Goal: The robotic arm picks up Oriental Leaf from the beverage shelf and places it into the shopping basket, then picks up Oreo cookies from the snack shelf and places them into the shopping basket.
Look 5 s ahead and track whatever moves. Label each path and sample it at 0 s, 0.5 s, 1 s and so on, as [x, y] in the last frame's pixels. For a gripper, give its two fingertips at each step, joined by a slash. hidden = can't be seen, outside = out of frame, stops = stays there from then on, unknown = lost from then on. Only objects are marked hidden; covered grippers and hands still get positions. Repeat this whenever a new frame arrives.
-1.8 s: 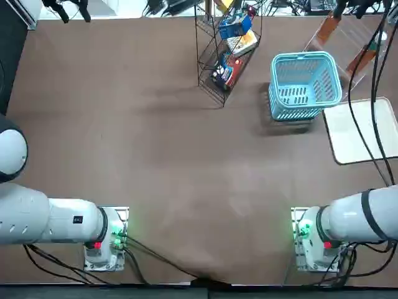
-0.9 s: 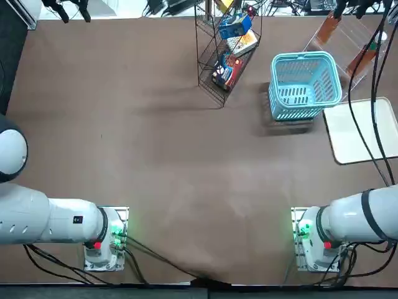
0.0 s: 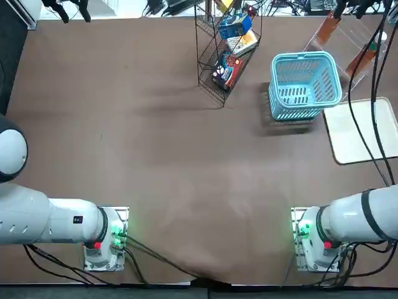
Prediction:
right gripper: [336, 17]/[358, 17] [337, 18]/[359, 17] [351, 21]/[373, 18] outside outside outside outside [374, 41]/[382, 32] [370, 47]/[378, 38] [368, 50]/[376, 42] [367, 52]/[376, 43]

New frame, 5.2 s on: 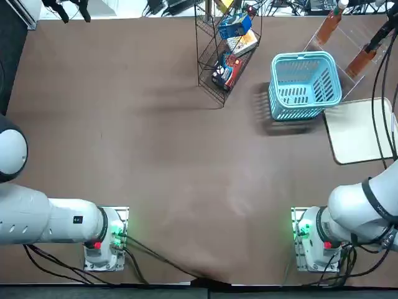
amber tea bottle with white cap: [364, 57] [364, 57] [364, 57] [368, 52] [368, 46] [365, 40] [363, 35] [350, 46] [336, 61] [321, 75] [314, 83]
right gripper: [367, 52]/[376, 43] [368, 51]/[374, 45] [368, 51]/[374, 46] [372, 45]/[377, 42] [372, 38]/[378, 35] [370, 29]/[377, 28] [367, 21]/[375, 21] [354, 34]/[362, 34] [339, 50]/[346, 50] [323, 66]/[331, 66] [316, 74]/[324, 75]

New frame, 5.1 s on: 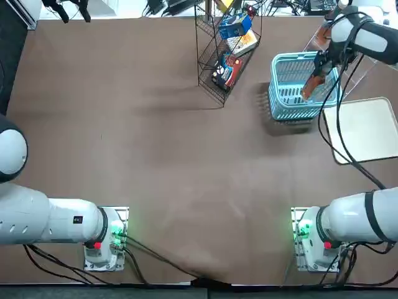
amber tea bottle with white cap: [313, 84] [307, 92] stops
right gripper: [315, 75]/[323, 76] [308, 84]/[317, 85] [307, 80]/[322, 79] [315, 61]/[334, 60] [324, 45]/[344, 44] [317, 38]/[337, 38] [300, 37]/[314, 32] [283, 36]/[291, 27] [271, 34]/[275, 22] [267, 31]/[272, 18] [262, 27]/[269, 15]

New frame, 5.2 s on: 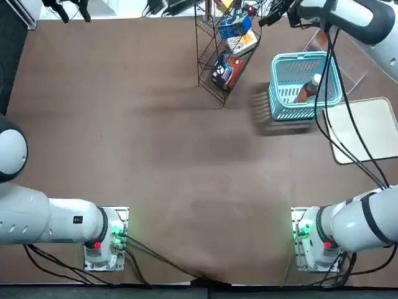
right gripper: [260, 25]/[267, 13] [257, 26]/[266, 12] [254, 30]/[262, 17] [252, 33]/[261, 20] [250, 37]/[259, 24] [246, 37]/[255, 24] [244, 36]/[253, 22] [244, 34]/[253, 19] [244, 32]/[253, 17] stops

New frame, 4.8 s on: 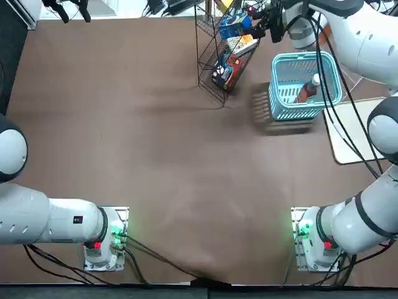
right gripper: [244, 31]/[252, 16] [243, 31]/[251, 14] [240, 30]/[249, 13] [239, 30]/[248, 13] [239, 29]/[247, 13] [239, 30]/[247, 13] [239, 30]/[246, 13] [238, 29]/[245, 14] [238, 28]/[245, 15] [238, 28]/[244, 15] [239, 25]/[245, 12]

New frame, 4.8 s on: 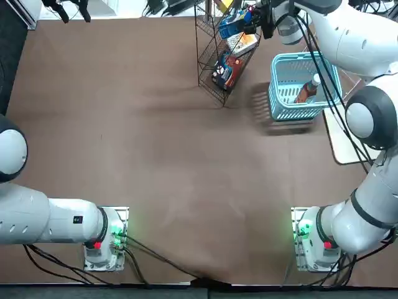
blue Oreo cookie box: [236, 24] [237, 18] [241, 17] [245, 16] [249, 14] [258, 12] [270, 14] [283, 20] [293, 26] [302, 31] [310, 36]
right gripper: [238, 27]/[244, 15] [240, 22]/[246, 9] [244, 21]/[250, 8] [248, 19]/[255, 7] [252, 18]/[259, 6] [261, 16]/[268, 3] [275, 17]/[281, 5] [289, 22]/[293, 10] [298, 25]/[303, 15] [306, 27]/[312, 19] [313, 28]/[321, 23]

